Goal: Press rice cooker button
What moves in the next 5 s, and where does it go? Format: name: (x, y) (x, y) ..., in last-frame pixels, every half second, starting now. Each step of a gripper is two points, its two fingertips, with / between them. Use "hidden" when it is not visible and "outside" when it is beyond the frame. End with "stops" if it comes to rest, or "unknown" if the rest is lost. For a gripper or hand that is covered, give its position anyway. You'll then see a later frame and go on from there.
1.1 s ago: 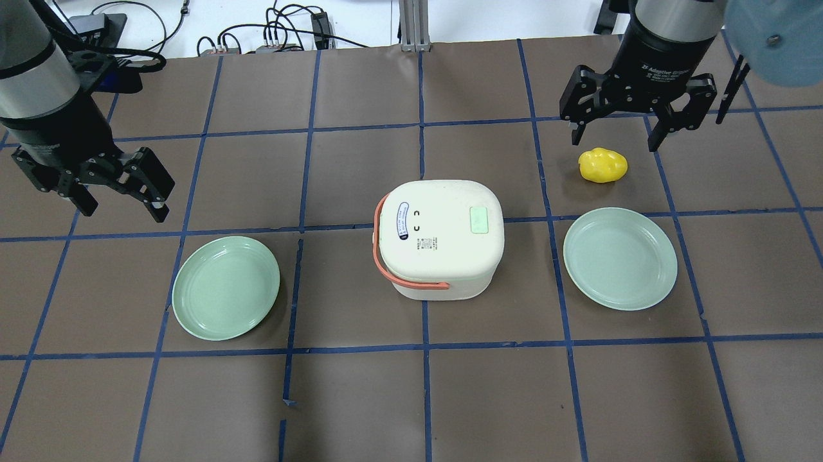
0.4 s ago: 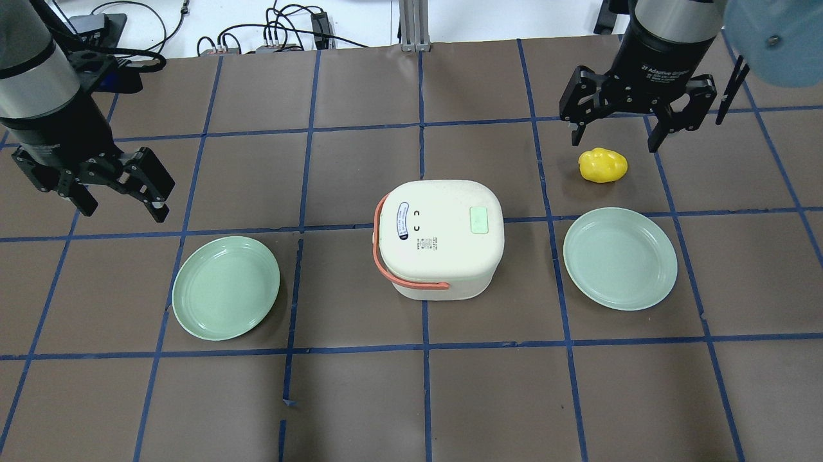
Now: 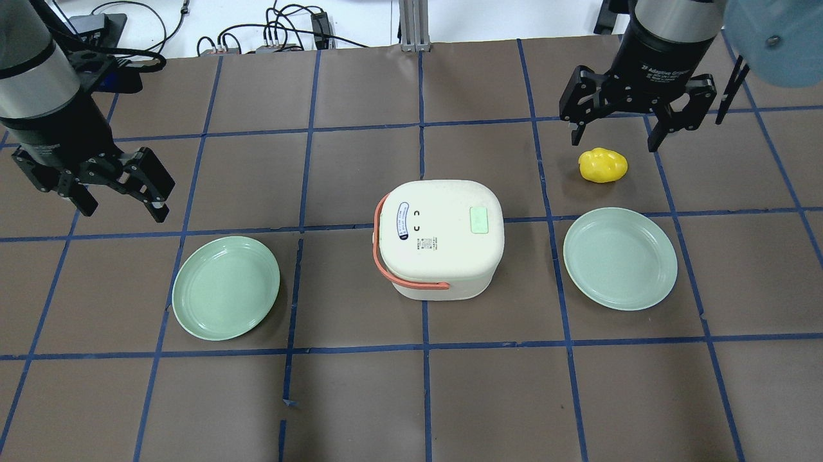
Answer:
robot's right gripper: (575, 139)/(644, 145) (564, 142)/(634, 148) (526, 154)/(595, 159) (533, 149)/(601, 149) (541, 157)/(607, 158) (540, 156)/(606, 157) (539, 152)/(605, 152) (525, 149)/(591, 152) (476, 168)/(524, 171) (473, 192)/(488, 192) (474, 191)/(480, 191)

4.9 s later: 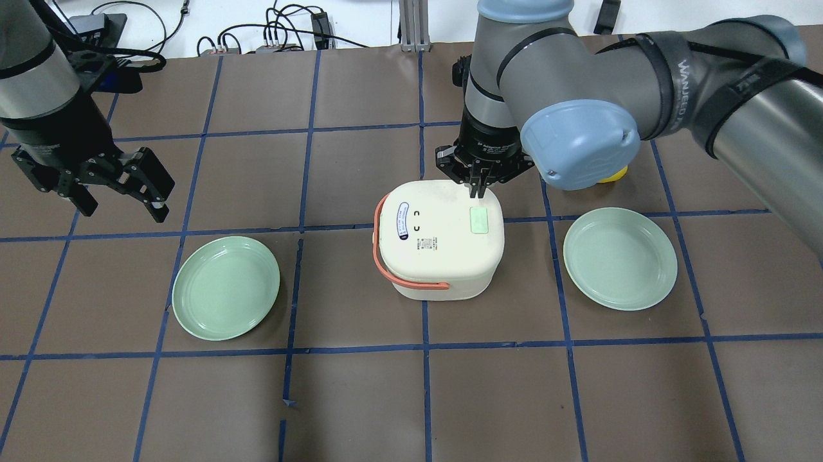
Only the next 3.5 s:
white rice cooker lid: (441, 230) (441, 230) (441, 230) (441, 229) (429, 217) (397, 200) (390, 199) (382, 198)
robot's right gripper: (474, 191)/(481, 191) (479, 198)/(480, 198) (481, 214)/(484, 214) (481, 212)/(484, 212) (474, 167)/(500, 167) (501, 126)/(566, 123) (535, 112)/(601, 107) (552, 113)/(620, 107)

